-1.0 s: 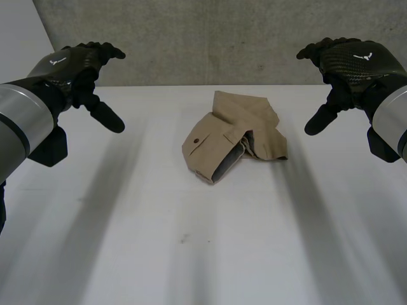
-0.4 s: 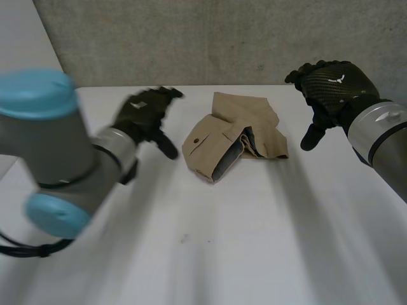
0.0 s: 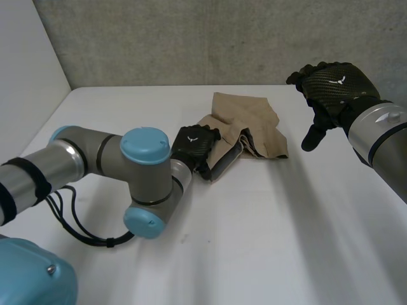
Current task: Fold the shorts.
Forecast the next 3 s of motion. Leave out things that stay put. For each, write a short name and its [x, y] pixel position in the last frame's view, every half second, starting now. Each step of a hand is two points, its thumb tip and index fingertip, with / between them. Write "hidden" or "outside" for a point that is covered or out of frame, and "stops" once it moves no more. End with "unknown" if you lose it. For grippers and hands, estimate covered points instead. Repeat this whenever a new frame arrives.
tan shorts: [234, 134] [188, 71] [162, 205] [178, 231] [181, 229] [187, 224] [189, 212]
left black-gloved robot hand: [207, 177]/[218, 136] outside [259, 119]/[271, 64] [211, 157]/[226, 98] [119, 208]/[130, 153] [96, 254]/[114, 199] [93, 229]/[109, 184]
right black-gloved robot hand: [307, 147]/[289, 81] [308, 143]/[290, 76] [325, 122]/[312, 46] [304, 179]/[280, 104] [272, 265]/[237, 200] [269, 258]/[245, 210] [270, 220]/[250, 182]

